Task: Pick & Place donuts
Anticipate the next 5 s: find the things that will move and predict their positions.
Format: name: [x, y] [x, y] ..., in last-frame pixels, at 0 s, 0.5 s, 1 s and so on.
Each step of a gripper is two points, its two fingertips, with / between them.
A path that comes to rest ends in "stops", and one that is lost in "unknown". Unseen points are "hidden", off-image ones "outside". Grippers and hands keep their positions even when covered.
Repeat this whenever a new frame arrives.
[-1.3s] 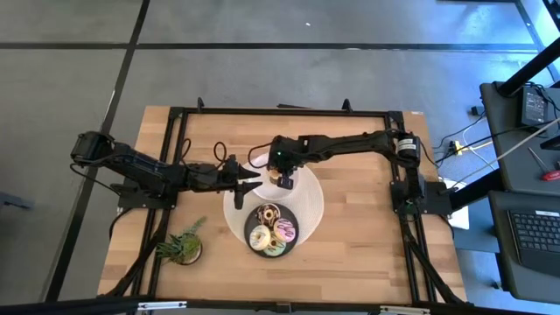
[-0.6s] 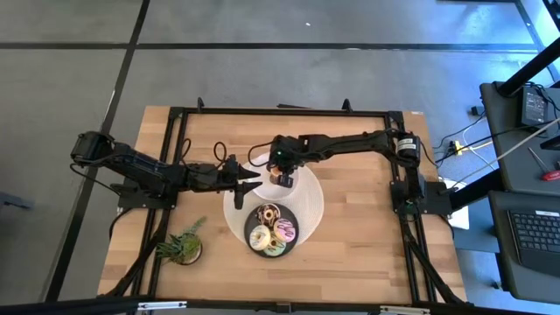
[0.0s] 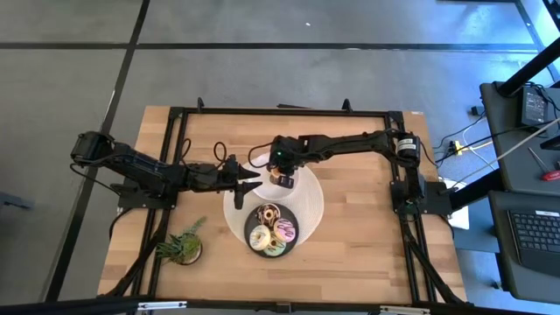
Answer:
robot's left gripper: [261, 176]/[262, 182] [261, 176]/[262, 182] [261, 184]/[262, 191] [238, 192]/[236, 200] [225, 198]/[221, 206] [217, 200]/[212, 208] [219, 191]/[216, 199] stops
robot's right gripper: [278, 169]/[279, 166] [279, 168]/[280, 163] [305, 179]/[306, 173] [342, 203]/[340, 197] [351, 206]/[349, 200] [352, 202]/[350, 196] stops

